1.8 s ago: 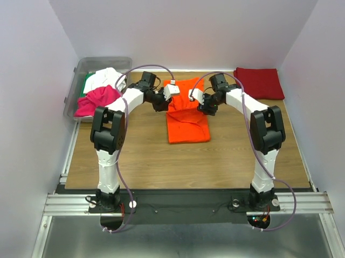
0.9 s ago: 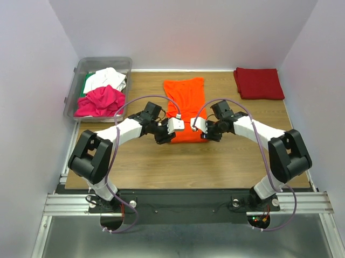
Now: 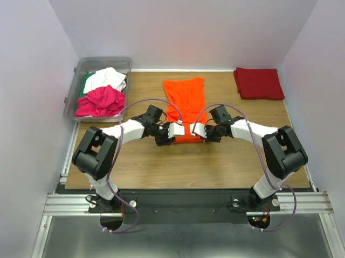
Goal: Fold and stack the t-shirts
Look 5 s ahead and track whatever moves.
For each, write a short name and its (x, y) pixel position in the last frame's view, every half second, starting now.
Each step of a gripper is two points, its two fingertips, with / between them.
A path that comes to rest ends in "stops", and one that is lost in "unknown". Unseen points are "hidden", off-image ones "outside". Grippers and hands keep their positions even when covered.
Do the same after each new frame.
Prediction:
orange t-shirt: (185, 111) (185, 110) (185, 114) (187, 134) (189, 141) (185, 135) (182, 132) (182, 132) (182, 127) (182, 122) (182, 121)
robot's left gripper: (171, 137)/(171, 144) (171, 142)/(171, 142) (169, 134)/(169, 134) (169, 163)/(169, 163) (167, 137)/(167, 137) (163, 123)/(163, 123) (156, 111)/(158, 114) (169, 114)/(172, 117) (170, 113)/(173, 113) (175, 114)/(177, 116) (170, 126)/(173, 126)
robot's right gripper: (207, 139)/(207, 139) (207, 139)/(207, 139) (209, 133)/(209, 133) (215, 152)/(215, 152) (213, 133)/(213, 133) (205, 121)/(205, 121) (207, 109)/(210, 104) (192, 115)/(193, 115) (190, 114)/(191, 115) (186, 113)/(188, 114) (189, 127)/(191, 128)

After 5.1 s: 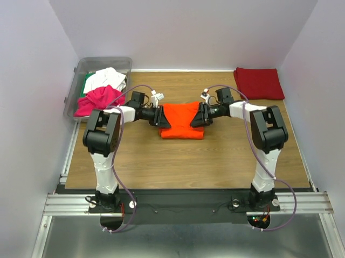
orange t-shirt: (182, 121) (182, 121) (182, 121) (182, 121) (182, 121) (181, 118) (185, 119) (184, 119) (206, 102) (224, 89) (239, 83)
robot's left gripper: (169, 126)/(172, 127) (174, 134)/(176, 134) (168, 129)/(171, 131) (197, 131)/(199, 141) (195, 132)/(195, 137) (194, 130)/(194, 130) (200, 128)/(200, 128) (200, 128)/(200, 128) (185, 113)/(189, 124) (178, 117)/(184, 129) (176, 115)/(183, 129)
robot's right gripper: (189, 125)/(192, 126) (187, 135)/(189, 136) (193, 122)/(197, 122) (210, 123)/(219, 129) (210, 126)/(219, 134) (199, 124)/(206, 134) (193, 117)/(198, 125) (196, 114)/(196, 115) (211, 94)/(211, 94) (231, 79)/(231, 79) (243, 70)/(243, 70)

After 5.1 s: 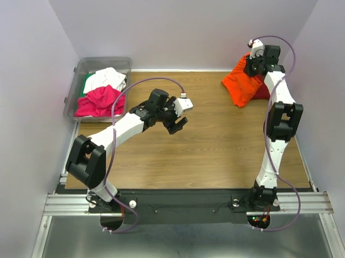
orange t-shirt: (243, 82) (248, 70) (249, 71) (247, 71) (242, 72) (244, 73) (250, 77) (255, 81) (258, 83) stops
robot's left gripper: (176, 115)/(182, 128) (175, 115)/(182, 128) (175, 115)/(181, 128) (174, 114)/(180, 128) (173, 114)/(180, 127) (173, 114)/(179, 127) (173, 115)/(179, 128) (173, 118)/(179, 131) (174, 119)/(180, 131) (164, 108)/(173, 118) (152, 101)/(163, 110)
robot's right gripper: (245, 70)/(245, 70) (251, 57)/(251, 57) (256, 65)/(257, 65) (254, 61)/(254, 61) (245, 59)/(245, 59) (247, 61)/(248, 61) (256, 64)/(256, 64) (263, 71)/(263, 71) (266, 74)/(273, 72) (265, 68)/(281, 65) (253, 88)/(268, 89)

